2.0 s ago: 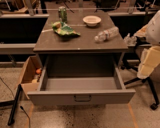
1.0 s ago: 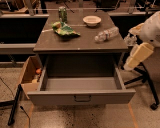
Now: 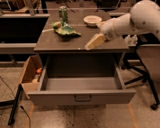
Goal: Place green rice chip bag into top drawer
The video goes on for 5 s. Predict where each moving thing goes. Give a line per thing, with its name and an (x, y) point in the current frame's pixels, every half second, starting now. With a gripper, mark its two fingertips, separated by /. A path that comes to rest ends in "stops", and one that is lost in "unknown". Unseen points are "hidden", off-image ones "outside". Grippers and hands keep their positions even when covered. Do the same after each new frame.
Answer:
green rice chip bag: (64, 29) (64, 29) (64, 29) (64, 29) (64, 29) (64, 29) (64, 29) (63, 28) (62, 26) (63, 27) (65, 28)
robot gripper: (86, 48)/(97, 24) (76, 41)/(89, 21) (74, 40)/(88, 21) (72, 40)/(85, 21) (69, 40)/(82, 21) (66, 39)/(79, 22) (64, 38)/(75, 23) (63, 34)/(70, 25) (62, 32)/(66, 27) (64, 31)/(65, 28) (67, 31)/(68, 29)

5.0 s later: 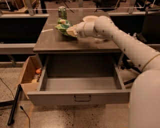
green rice chip bag: (65, 28) (66, 35) (67, 42) (68, 46) (68, 50) (68, 55) (70, 57) (72, 58) (74, 59) (77, 60) (81, 62)
robot gripper: (67, 31)/(68, 29) (67, 37)/(68, 35) (68, 43)/(69, 40) (68, 47)/(69, 44) (68, 53)/(69, 50) (68, 60)/(69, 58) (69, 65)/(70, 63) (72, 67)/(73, 64) (75, 69)/(76, 66) (79, 71)/(80, 68) (83, 73)/(84, 71)

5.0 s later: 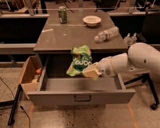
green rice chip bag: (81, 62) (82, 77) (81, 82) (80, 79) (81, 72) (81, 70) (81, 69) (81, 73) (82, 76) stops
robot gripper: (83, 73)/(84, 71) (82, 76)/(83, 74) (80, 77)/(81, 74) (79, 74)/(80, 72) (78, 70)/(80, 67) (77, 68)/(78, 66) (76, 68)/(77, 66) (76, 72)/(80, 63) (75, 76)/(83, 61) (81, 69)/(86, 60) (88, 62)/(88, 60)

